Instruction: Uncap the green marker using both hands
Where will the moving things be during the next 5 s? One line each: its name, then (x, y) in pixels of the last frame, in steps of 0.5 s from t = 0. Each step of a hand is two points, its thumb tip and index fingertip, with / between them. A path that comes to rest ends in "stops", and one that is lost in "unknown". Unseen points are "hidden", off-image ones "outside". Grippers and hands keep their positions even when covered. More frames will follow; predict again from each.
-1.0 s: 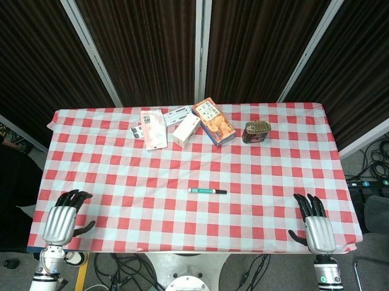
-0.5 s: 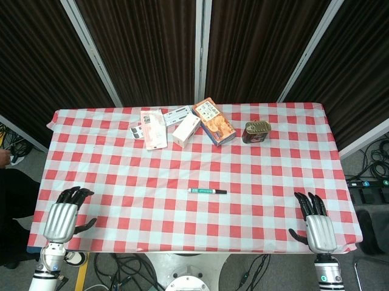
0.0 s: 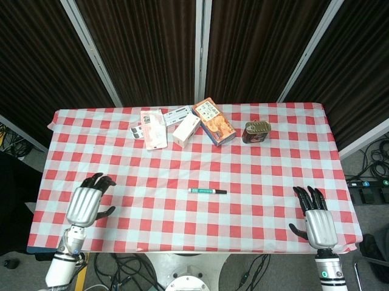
green marker: (204, 191) (204, 191) (204, 191) (204, 191) (204, 191) (205, 192) (204, 191) (209, 190) (210, 188) (211, 188) (212, 189)
black marker cap: (221, 192) (221, 192) (221, 192) (221, 192) (221, 192) (221, 192) (221, 189) (226, 187) (227, 185) (229, 185) (230, 186)
left robot hand: (115, 207)/(115, 184) (175, 200)/(179, 179) (196, 200)/(202, 180) (203, 196)/(209, 182) (204, 195)/(208, 186) (204, 194)/(207, 187) (203, 193)/(207, 187) (207, 192)/(211, 183) (208, 190)/(212, 180) (209, 190)/(214, 180) (211, 191)/(216, 181)
right robot hand: (289, 224)/(294, 187) (292, 223)/(295, 186) (292, 224)/(295, 187) (293, 225)/(297, 188) (293, 226)/(297, 189) (294, 226)/(298, 189) (294, 225)/(298, 188) (273, 209)/(269, 182) (246, 195)/(239, 179) (233, 189)/(227, 179) (231, 189)/(226, 182)

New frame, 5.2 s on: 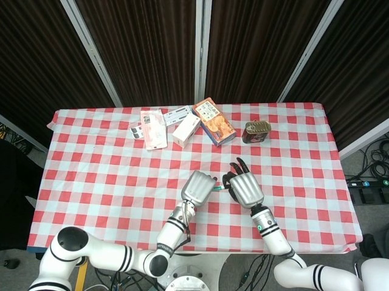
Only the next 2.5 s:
green marker: (213, 189) (211, 188) (199, 186) (187, 187) (180, 189) (180, 189)
black marker cap: (230, 187) (231, 185) (238, 185) (243, 190) (244, 195) (244, 196)
left robot hand: (211, 192)/(216, 181) (208, 190)/(213, 180) (196, 189)/(201, 178) (182, 190)/(187, 177) (169, 189)/(174, 172) (154, 175)/(155, 157)
right robot hand: (230, 189)/(225, 184) (231, 188)/(228, 183) (238, 188)/(236, 183) (243, 192)/(240, 182) (248, 196)/(242, 180) (261, 194)/(257, 173)

